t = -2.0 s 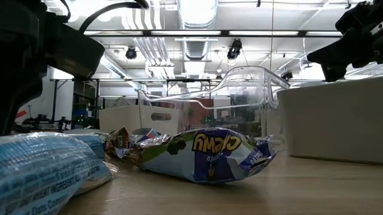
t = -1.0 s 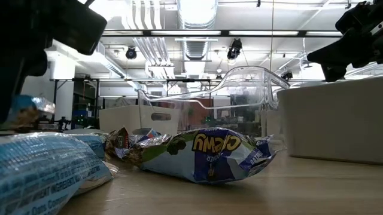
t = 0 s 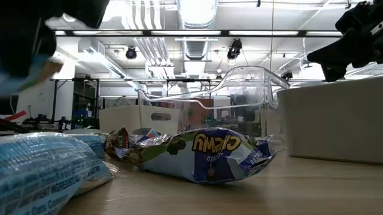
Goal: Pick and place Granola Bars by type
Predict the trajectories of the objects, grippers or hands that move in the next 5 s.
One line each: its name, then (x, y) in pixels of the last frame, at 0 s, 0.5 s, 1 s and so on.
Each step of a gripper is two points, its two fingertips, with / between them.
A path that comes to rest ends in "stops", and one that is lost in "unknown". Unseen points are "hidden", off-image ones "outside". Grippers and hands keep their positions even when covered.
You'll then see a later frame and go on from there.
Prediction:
light blue granola bar: (23, 78) (87, 21) (167, 8) (226, 2) (261, 3) hidden hidden hidden (352, 7) (351, 9) (353, 6)
left gripper: (17, 76)/(29, 74) (97, 4)/(109, 6) (167, 1)/(182, 2) (218, 0)/(234, 0) (250, 0)/(266, 0) outside outside (341, 0)/(344, 0) (341, 9)/(345, 2) (340, 14)/(345, 5) (343, 11)/(347, 3)

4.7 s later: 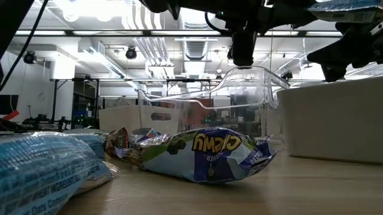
light blue granola bar: (351, 11) (355, 3) hidden hidden hidden (376, 1) (372, 4) (369, 8) (371, 7) (373, 10) (378, 12)
left gripper: (340, 16)/(345, 6) (345, 9)/(349, 1) (352, 3)/(356, 0) (364, 0)/(367, 0) (382, 0)/(382, 0) (378, 2)/(382, 0) (373, 8)/(379, 1) (370, 12)/(376, 3) (372, 11)/(377, 2) (375, 16)/(379, 7) (381, 20)/(382, 11)

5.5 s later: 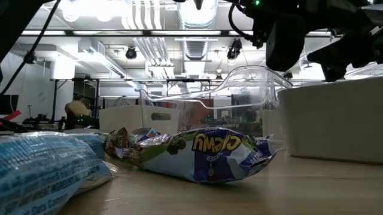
light blue granola bar: (378, 13) (377, 20) (380, 7) hidden hidden (378, 19) (379, 16) (379, 10) (375, 17) (374, 19) (372, 35)
left gripper: (381, 21)/(382, 11) (378, 24)/(382, 16) (382, 12)/(382, 5) (382, 0)/(382, 0) (382, 0)/(382, 0) (382, 20)/(382, 14) (382, 22)/(382, 15) (382, 11)/(382, 6) (376, 15)/(382, 11) (374, 14)/(382, 10) (371, 15)/(381, 12)

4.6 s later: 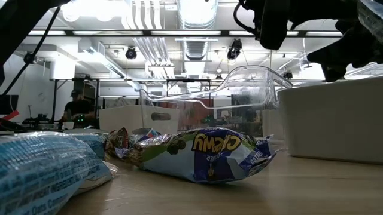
light blue granola bar: (375, 19) (371, 39) (367, 53) (363, 57) (359, 56) hidden hidden hidden hidden hidden hidden
left gripper: (374, 13)/(382, 10) (371, 15)/(381, 13) (366, 19)/(377, 17) (361, 23)/(372, 20) (356, 18)/(370, 16) (354, 7)/(372, 6) (353, 0)/(374, 0) outside outside outside outside

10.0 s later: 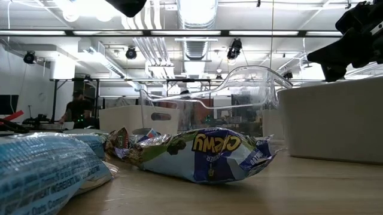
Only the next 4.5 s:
left gripper: outside outside outside outside outside outside outside outside (40, 61)/(77, 60) (63, 119)/(91, 119)

